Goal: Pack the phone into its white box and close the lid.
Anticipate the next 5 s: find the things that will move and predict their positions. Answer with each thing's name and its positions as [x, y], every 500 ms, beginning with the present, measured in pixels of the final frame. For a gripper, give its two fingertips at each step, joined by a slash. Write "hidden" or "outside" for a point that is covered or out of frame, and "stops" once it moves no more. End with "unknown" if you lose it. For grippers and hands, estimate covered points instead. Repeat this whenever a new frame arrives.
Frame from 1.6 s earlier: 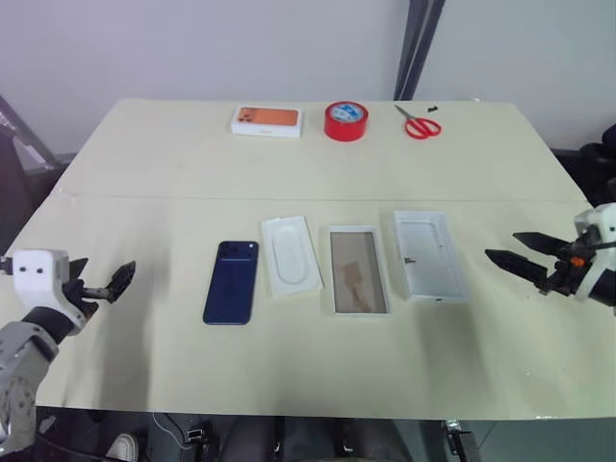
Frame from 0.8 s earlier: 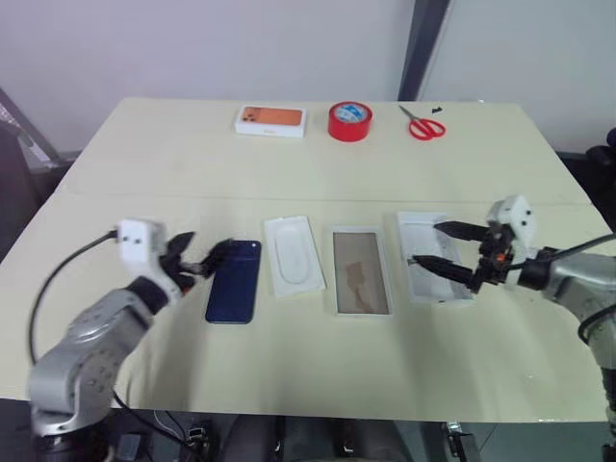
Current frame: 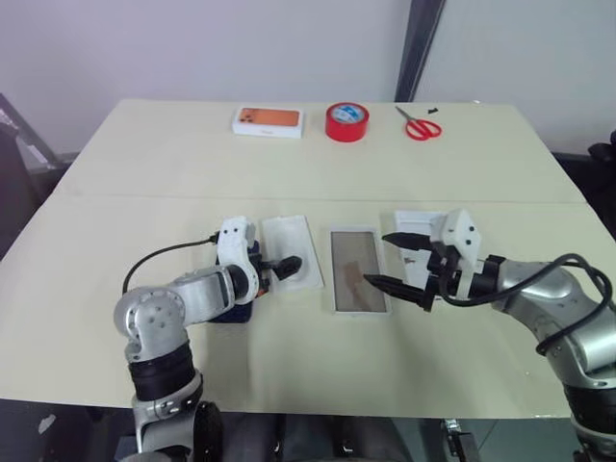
white moulded insert tray: [292, 255] [283, 242] [275, 229] [267, 219] [268, 216] [279, 222] [313, 246] [316, 254] [314, 257] [311, 257] [309, 257]
white box base with brown interior: [358, 269] [359, 270] [360, 270] [352, 271] [323, 260] [316, 260] [316, 260] [316, 260] [315, 260] [311, 260] [309, 259]
left gripper: [301, 259]/[267, 261] [284, 247]/[261, 252] [266, 236]/[256, 242] [253, 227]/[249, 234] [253, 223]/[249, 231] [265, 229]/[261, 237] [299, 248]/[293, 256] [318, 249]/[293, 258] [295, 234]/[270, 236] [257, 267]/[228, 242] [258, 284]/[232, 253]
right gripper: [363, 276]/[381, 238] [356, 294]/[367, 266] [349, 311]/[353, 294] [330, 315]/[331, 310] [297, 305]/[299, 292] [299, 314]/[304, 273] [346, 306]/[352, 259] [346, 295]/[356, 251] [334, 257]/[344, 229] [310, 244]/[309, 233] [303, 249]/[303, 244]

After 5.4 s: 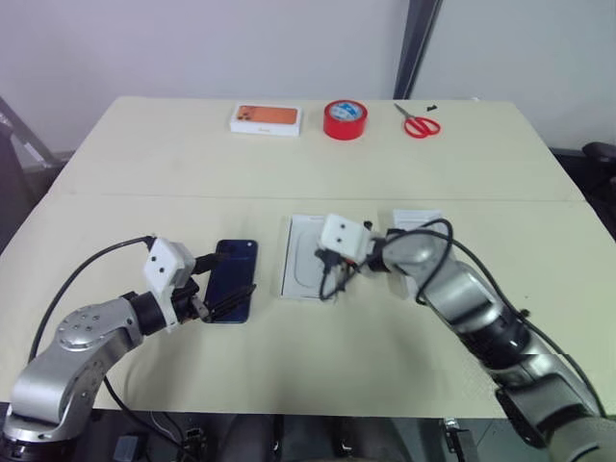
left gripper: [256, 285]/[230, 254] [261, 283]/[234, 253] [266, 282]/[238, 252] [260, 275]/[229, 248] [201, 260]/[167, 259] [219, 276]/[195, 284] [232, 274]/[204, 284] [237, 274]/[213, 285] [234, 273]/[222, 284] [235, 275]/[228, 284] [231, 271]/[226, 279]
right gripper: [316, 256]/[316, 251] [305, 273]/[305, 268] [285, 282]/[285, 277] [295, 264]/[295, 260] [258, 247]/[258, 243] [246, 277]/[246, 272] [245, 289]/[245, 283] [248, 290]/[248, 284] [249, 290]/[249, 284] [251, 290]/[251, 284] [269, 267]/[269, 262]

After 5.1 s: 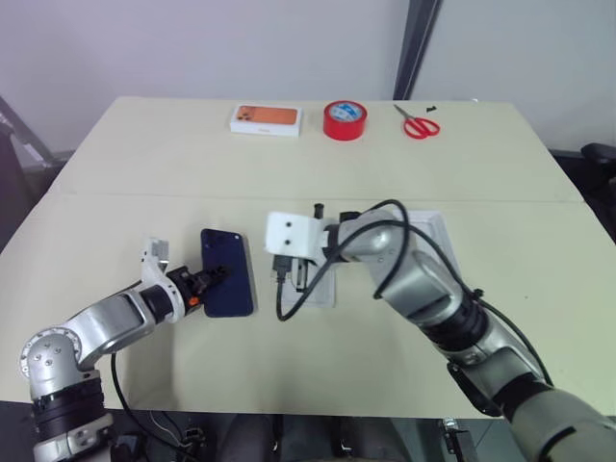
dark blue phone: [226, 273] [280, 244] [310, 258] [308, 260] [307, 262] [308, 262] [320, 266] [354, 279] [366, 288] stops
white box base with brown interior: [308, 264] [308, 264] [308, 264] [308, 264] [308, 264] [309, 264] [320, 268] [354, 281] [367, 289] stops
left gripper: [230, 269]/[225, 277] [284, 240]/[279, 248] [320, 248]/[305, 259] [325, 244]/[295, 256] [299, 251]/[275, 254] [247, 249]/[241, 253] [293, 259]/[290, 264] [326, 270]/[323, 274] [336, 279]/[332, 283] [325, 276]/[322, 280] [319, 271]/[318, 276]
right gripper: [273, 262]/[273, 256] [324, 235]/[325, 231] [345, 238]/[346, 235] [344, 239]/[345, 235] [345, 242]/[346, 238] [348, 260]/[348, 255] [341, 272]/[341, 268] [377, 286]/[377, 281] [391, 292]/[393, 283] [400, 285]/[409, 260] [400, 275]/[407, 260]

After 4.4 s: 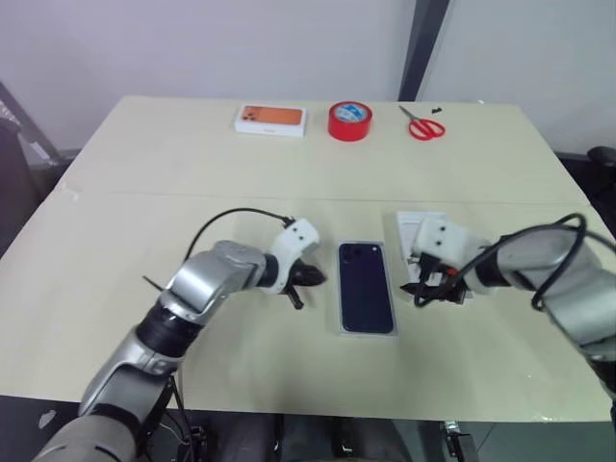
white box lid with blue phone picture: [429, 255] [423, 251] [416, 247] [357, 210] [309, 249] [334, 262] [342, 272] [349, 276] [361, 281] [365, 283] [366, 284]
left gripper: [326, 277]/[322, 281] [320, 272]/[319, 277] [314, 267]/[316, 273] [273, 220]/[275, 225] [281, 221]/[283, 226] [310, 243]/[312, 249] [292, 239]/[294, 244] [313, 264]/[314, 269] [328, 279]/[328, 284] [332, 281]/[332, 286] [334, 281]/[334, 286]
right gripper: [400, 287]/[409, 260] [400, 277]/[407, 260] [399, 267]/[405, 261] [345, 220]/[352, 220] [304, 238]/[311, 243] [350, 240]/[354, 243] [386, 254]/[387, 250] [384, 263]/[385, 258] [389, 273]/[390, 268] [394, 281]/[394, 276] [397, 288]/[397, 283]

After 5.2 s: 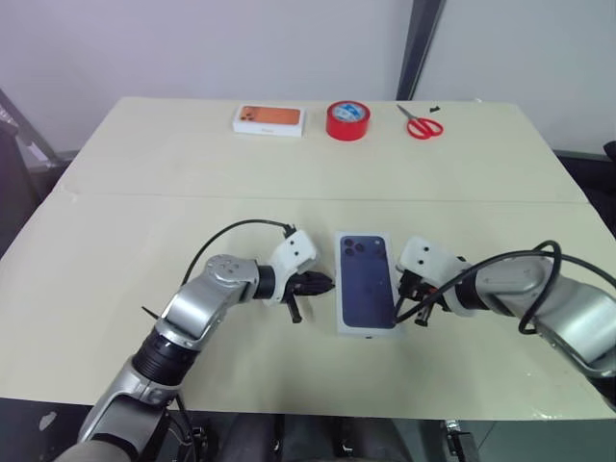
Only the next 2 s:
left gripper: [334, 281]/[334, 286] [335, 282]/[335, 287] [335, 283]/[336, 287] [340, 276]/[341, 281] [351, 259]/[351, 263]
right gripper: [398, 291]/[398, 286] [402, 290]/[402, 285] [406, 289]/[407, 284] [405, 297]/[405, 293] [393, 319]/[394, 314]

